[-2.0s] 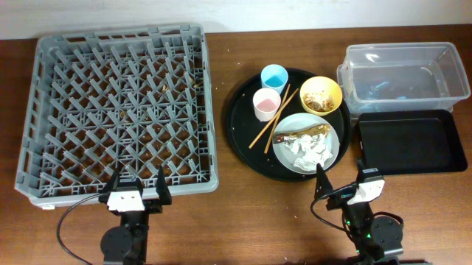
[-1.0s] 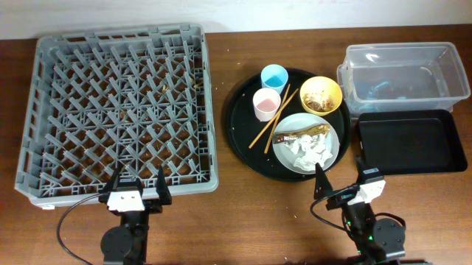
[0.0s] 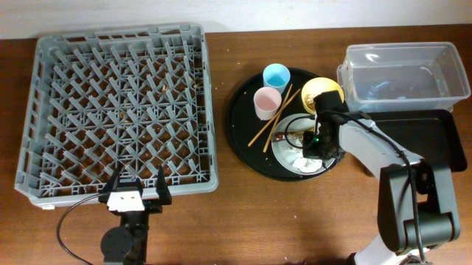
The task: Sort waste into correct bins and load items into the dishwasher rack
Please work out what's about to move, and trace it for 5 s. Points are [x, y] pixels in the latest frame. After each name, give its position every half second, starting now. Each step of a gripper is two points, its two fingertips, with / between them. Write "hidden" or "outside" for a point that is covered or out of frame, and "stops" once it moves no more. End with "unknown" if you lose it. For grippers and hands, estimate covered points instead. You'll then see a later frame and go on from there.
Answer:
crumpled white napkin: [309, 153] [368, 97] [376, 89] [378, 86] [378, 86] [378, 86] [378, 86] hidden [378, 86] stops
gold and brown wrapper: [301, 133] [301, 133] [300, 134] [321, 125] [376, 98] [398, 87] [398, 87] hidden [398, 87] stops
yellow bowl: [322, 96] [322, 96] [322, 96] [322, 96] [322, 96] hidden hidden [375, 111] [415, 129] [418, 128] [405, 122]
food scraps: [320, 104] [320, 104] [320, 104] [320, 104] [320, 104] hidden hidden [378, 121] [409, 155] stops
robot's right gripper: [313, 154]/[313, 154] [393, 54]/[409, 62] [300, 118]/[319, 135] [296, 128]/[296, 128] [366, 41]/[402, 54] [301, 104]/[316, 101] [307, 105]/[307, 104] [363, 106]/[363, 106] [427, 119]/[427, 119] [432, 120]/[432, 120] [426, 108]/[426, 108]

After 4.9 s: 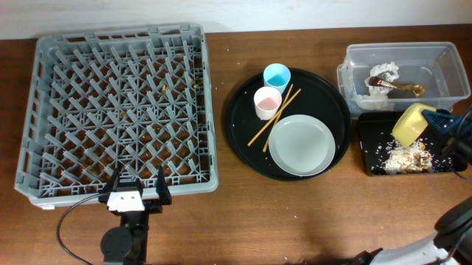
yellow bowl: [413, 124] [373, 114] [333, 103] [317, 99] stops
pink cup: [267, 103] [267, 103] [267, 103] [267, 103] [264, 105] [250, 114] [229, 121] [210, 117] [197, 121] [186, 119] [192, 154]
wooden chopstick: [274, 118] [274, 118] [274, 118] [274, 118] [273, 117] hidden hidden [265, 110] stops
robot's left gripper: [120, 169]/[160, 167] [120, 169]/[160, 167] [120, 169]/[160, 167] [120, 169]/[160, 167] [120, 169]/[160, 167] [121, 169]/[161, 167] [166, 120]/[189, 118] [208, 137]/[205, 111] [205, 128]/[204, 113] [164, 113]/[182, 101] [173, 141]/[206, 138]
robot's right gripper: [423, 113]/[423, 113] [302, 87]/[302, 87] [301, 90]/[301, 90] [290, 87]/[314, 87] [276, 102]/[283, 103] [260, 113]/[260, 113] [246, 113]/[246, 113] [221, 112]/[221, 112] [210, 124]/[212, 123] [276, 101]/[289, 103] [280, 104]/[294, 105]

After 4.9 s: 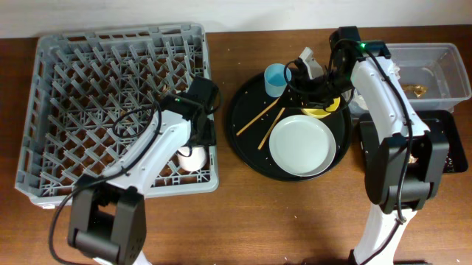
blue cup: [276, 78] [276, 80] [266, 86] [244, 95] [206, 105] [184, 113] [191, 107] [191, 107] hidden [190, 108] [190, 108]
wooden chopstick: [265, 110] [265, 110] [269, 113] [273, 117] [273, 117] [273, 117] [273, 117] [273, 117] [273, 117] [273, 117] hidden
robot's left gripper: [176, 143]/[204, 140] [176, 99]/[214, 93] [162, 100]/[191, 87] [190, 113]/[187, 104] [195, 113]/[191, 104] [189, 110]/[186, 105] [175, 84]/[195, 84] [173, 106]/[206, 106] [216, 115]/[248, 118] [241, 119]/[268, 119] [264, 141]/[273, 141]
robot's right gripper: [278, 104]/[295, 105] [279, 72]/[297, 73] [284, 69]/[285, 69] [240, 95]/[240, 95] [199, 106]/[199, 106] [205, 97]/[211, 98] [272, 113]/[301, 115] [279, 119]/[310, 120] [329, 128]/[359, 137] [319, 138]/[343, 145] [353, 99]/[383, 109]

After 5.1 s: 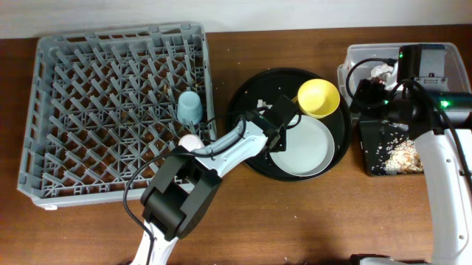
pale grey plate: [302, 145] [214, 83] [144, 35] [145, 43] [147, 50] [148, 64] [151, 93] stops
robot's left gripper: [267, 142]/[273, 142] [267, 125]/[267, 125] [132, 31]/[132, 31] [126, 49]/[133, 48] [116, 40]/[116, 40] [120, 82]/[120, 82] [116, 105]/[116, 105] [107, 101]/[141, 92] [284, 93]/[309, 109] [298, 100]/[304, 100] [243, 30]/[243, 30]
robot's right gripper: [355, 99]/[387, 110] [410, 101]/[445, 129] stops

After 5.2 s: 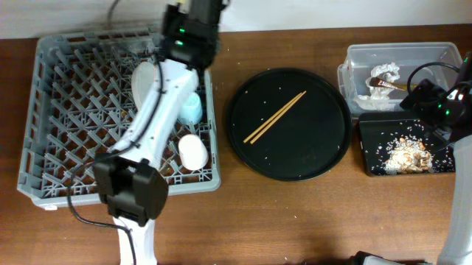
yellow bowl: hidden [160, 28] [172, 44] [188, 71] [189, 71] [189, 71] [190, 71] hidden hidden [190, 71] [190, 71]
wooden chopstick: [273, 117] [273, 117] [273, 117] [273, 117] [273, 117] [273, 117] [270, 112] [216, 113] hidden hidden [178, 126]
wooden chopstick: [278, 117] [278, 117] [278, 117] [278, 117] [279, 118] [280, 119] [294, 131] [298, 133] stops
robot's left gripper: [182, 11]/[182, 11] [155, 19]/[155, 19] [175, 34]/[175, 34] [201, 40]/[211, 51] [258, 88]/[271, 97] [269, 104]/[280, 113] [276, 113]/[276, 113] [244, 70]/[244, 70] [170, 104]/[170, 104] [194, 83]/[219, 85] [290, 128]/[304, 138]

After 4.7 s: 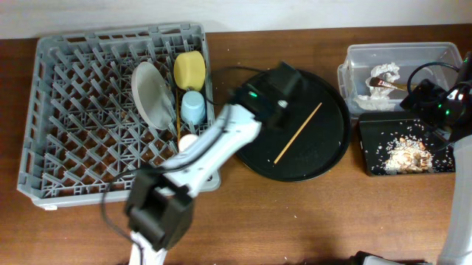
wooden chopstick: [298, 133] [298, 133] [252, 104] [193, 107] [170, 119] stops
robot's left gripper: [262, 105]/[284, 115] [290, 134]/[300, 142] [289, 132]/[289, 132] [172, 106]/[172, 106] [151, 92]/[173, 89] [81, 130]/[138, 118] [81, 130]/[138, 118] [81, 130]/[138, 118] [81, 130]/[138, 118] [59, 161]/[109, 140] [94, 180]/[128, 162]
robot's right gripper: [412, 101]/[448, 129] [412, 101]/[448, 129] [413, 101]/[448, 129] [412, 101]/[448, 129] [413, 101]/[448, 129] [412, 101]/[448, 129] [375, 119]/[419, 134] [336, 158]/[370, 161] stops

